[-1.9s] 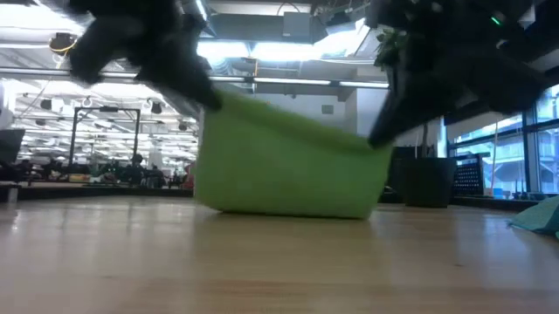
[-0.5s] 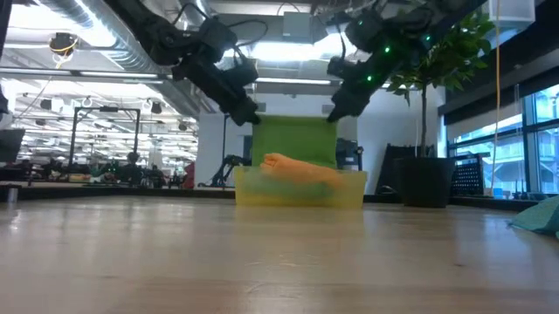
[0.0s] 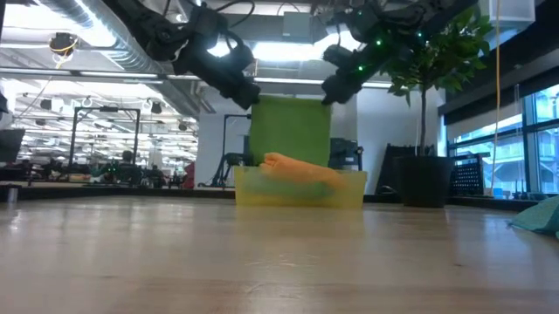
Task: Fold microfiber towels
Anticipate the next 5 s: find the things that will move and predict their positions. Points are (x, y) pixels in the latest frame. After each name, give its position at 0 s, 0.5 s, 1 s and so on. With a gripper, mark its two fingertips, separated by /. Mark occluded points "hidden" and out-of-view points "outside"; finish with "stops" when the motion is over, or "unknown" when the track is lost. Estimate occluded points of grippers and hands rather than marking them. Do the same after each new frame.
green microfiber towel: (290, 141) (293, 153) (294, 157) (296, 162) stops
teal microfiber towel: (542, 218) (542, 218) (542, 218) (542, 218) (542, 218) (542, 218) (542, 218) (541, 218) (532, 199) (497, 127) (485, 138)
robot's left gripper: (256, 102)/(256, 102) (256, 123)/(256, 123) (264, 132)/(264, 132) (250, 146)/(250, 147) (235, 124)/(232, 131) (236, 48)/(233, 42) outside outside outside outside (343, 29)/(344, 16)
robot's right gripper: (327, 101)/(327, 101) (333, 124)/(333, 124) (336, 133)/(336, 133) (341, 138)/(341, 138) (348, 107)/(347, 107) (393, 18)/(385, 31) outside/(555, 123) outside outside outside outside

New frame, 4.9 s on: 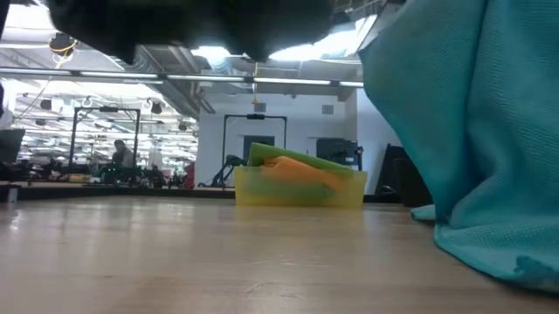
teal microfiber towel: (485, 138) (485, 138) (482, 138) (480, 137) (460, 132) (411, 139) (346, 169) (318, 201) (301, 219) (304, 218) (320, 211)
robot's left gripper: (329, 20)/(328, 7) (361, 50)/(361, 34) (366, 49)/(362, 29) (366, 50)/(363, 34) outside outside outside (16, 100)/(16, 100) outside stops
robot's right gripper: outside outside outside outside outside outside outside/(440, 53) (454, 101)/(409, 133) (375, 158)/(347, 178) (349, 143)/(319, 170) (480, 120)/(436, 171)

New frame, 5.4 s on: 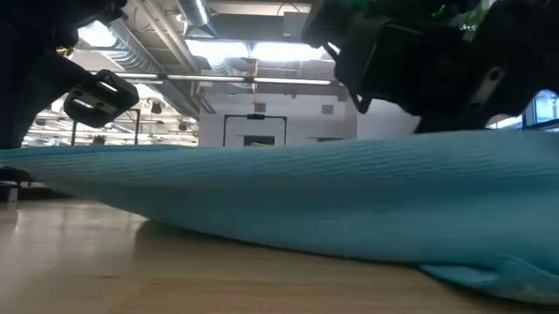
teal microfiber towel: (341, 199) (371, 185) (354, 208) (338, 231) (329, 244) (331, 244) (333, 244) (335, 243) (337, 241) (340, 238) (354, 218)
robot's left gripper: outside (50, 178)/(50, 178) (49, 179)/(49, 179) (49, 179)/(49, 179) (50, 178)/(50, 178) (50, 178)/(50, 178) (53, 177)/(53, 177) stops

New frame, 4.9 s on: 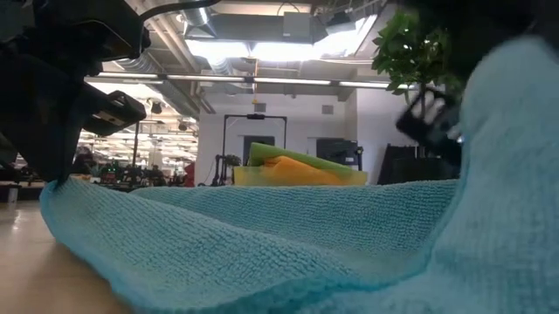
teal microfiber towel: (351, 227) (367, 181) (337, 158) (308, 135) (283, 116) (284, 115) (288, 131) (255, 231) (250, 239) (242, 239) (240, 240)
robot's left gripper: (55, 178)/(55, 178) (89, 141)/(89, 141) outside outside outside (44, 14)/(44, 14) outside (77, 15)/(77, 15) (115, 70)/(115, 70) (108, 72)/(108, 72) (107, 72)/(107, 72)
robot's right gripper: outside outside outside outside (401, 0)/(400, 0) outside outside (498, 89)/(455, 123) outside/(507, 103) outside/(495, 215) outside

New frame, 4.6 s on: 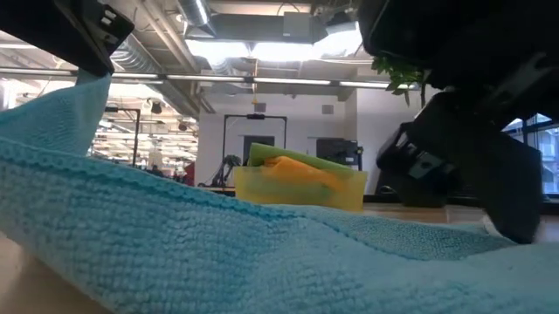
teal microfiber towel: (240, 239) (240, 240) (240, 240) (240, 240) (240, 237) (247, 242) (253, 248) (253, 248) (253, 248) (261, 241) (296, 194)
robot's left gripper: (107, 72)/(107, 72) (107, 72)/(107, 72) (107, 72)/(107, 72) (107, 72)/(107, 72) (107, 71)/(107, 71) (107, 72)/(107, 72) (107, 72)/(107, 72) (107, 72)/(107, 72) (107, 72)/(107, 72) (107, 72)/(107, 72) (129, 62)/(129, 62)
robot's right gripper: outside/(532, 213) outside outside outside outside outside outside/(549, 158) outside outside outside (484, 71)/(482, 72)

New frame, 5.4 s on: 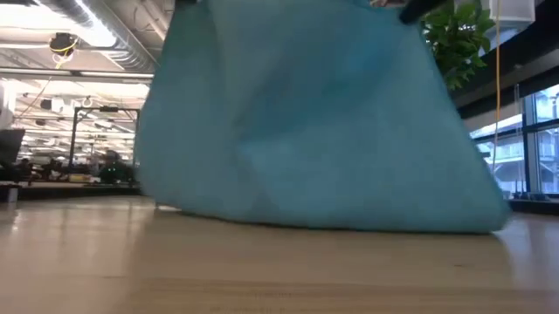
teal microfiber towel: (312, 124) (294, 106) (287, 121) (280, 158) (272, 178) (265, 185) (258, 189) (255, 194) (257, 198) (271, 207) (279, 214)
robot's left gripper: (195, 1)/(195, 1) outside (184, 30)/(184, 30) (132, 79)/(132, 79) (31, 93)/(31, 93) outside (79, 80)/(79, 80) (123, 136)/(123, 136) (136, 148)/(136, 148) (145, 149)/(142, 150) (155, 133)/(150, 133)
robot's right gripper: (405, 14)/(405, 14) (393, 2)/(393, 2) (406, 43)/(406, 43) (438, 76)/(438, 76) (557, 178)/(557, 178) outside (480, 152)/(479, 152) (430, 182)/(430, 182) (422, 183)/(422, 183) (426, 188)/(426, 188) (422, 182)/(423, 182)

